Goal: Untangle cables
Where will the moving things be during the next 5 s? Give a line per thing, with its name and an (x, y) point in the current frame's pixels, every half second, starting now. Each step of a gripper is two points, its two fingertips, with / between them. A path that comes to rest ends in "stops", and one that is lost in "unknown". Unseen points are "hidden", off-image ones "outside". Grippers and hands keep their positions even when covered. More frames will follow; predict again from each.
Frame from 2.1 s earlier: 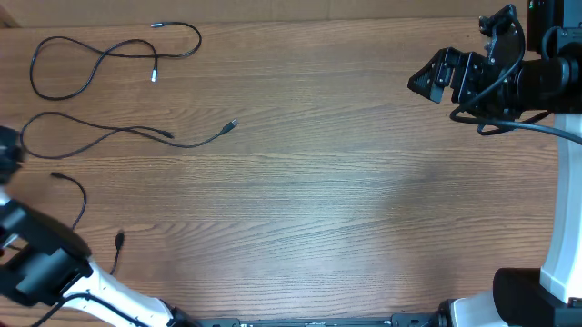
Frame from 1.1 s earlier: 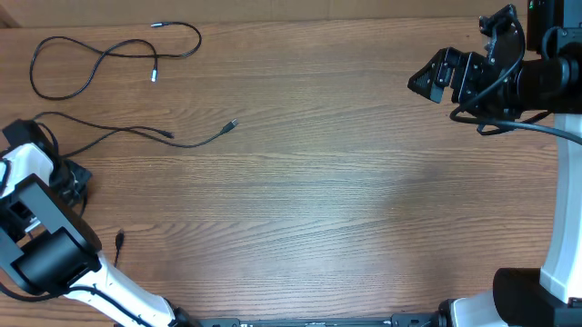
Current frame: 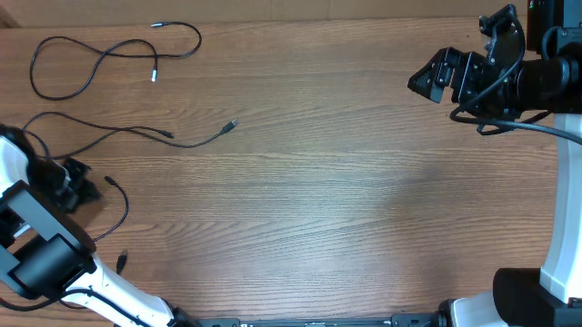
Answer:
black cable with black plugs: (76, 245) (76, 245) (72, 243) (67, 241) stops
robot's left gripper: (100, 195)/(101, 194) (54, 202)/(73, 179) (46, 195)/(48, 192) (15, 212)/(16, 209) (4, 222)/(10, 188) outside (181, 115)/(219, 95) (230, 140)/(288, 145) (158, 192)/(226, 204) (148, 199)/(217, 212) (148, 199)/(217, 212)
robot's right gripper: (413, 87)/(459, 105) (413, 87)/(459, 105) (413, 87)/(459, 105) (413, 86)/(459, 104) (413, 87)/(459, 104) (413, 86)/(459, 104) (413, 86)/(459, 104) (410, 86)/(455, 105) (429, 114)/(479, 127) (446, 195)/(500, 196) (446, 195)/(501, 196)

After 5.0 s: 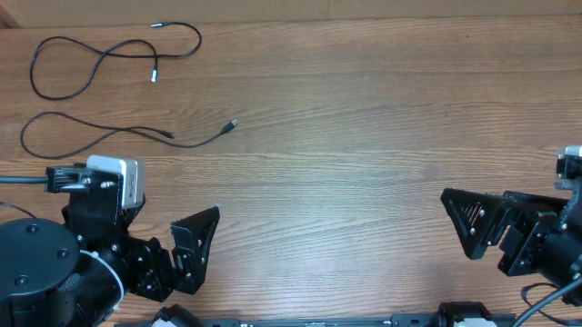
robot's left gripper: (148, 199)/(217, 212) (148, 199)/(217, 212) (148, 199)/(216, 211) (148, 199)/(216, 211) (148, 199)/(216, 211) (148, 199)/(216, 211) (148, 199)/(216, 211) (148, 199)/(216, 211) (147, 198)/(216, 211) (148, 163)/(216, 175) (166, 179)/(222, 199)
robot's right gripper: (446, 195)/(501, 196) (459, 169)/(520, 173) (440, 199)/(498, 194) (415, 186)/(466, 176) (415, 185)/(463, 179) (418, 184)/(467, 179) stops

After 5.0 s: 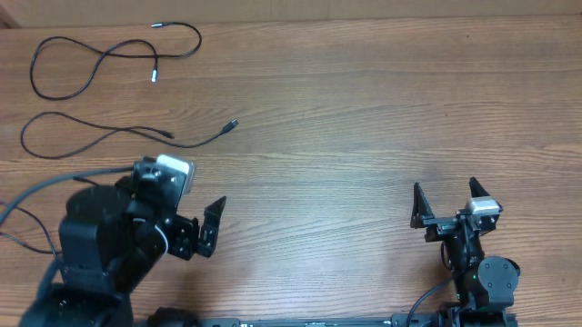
robot's left gripper: (166, 179)/(222, 199) (169, 176)/(222, 195) (183, 178)/(232, 195) (172, 188)/(220, 195) (154, 192)/(204, 191) stops

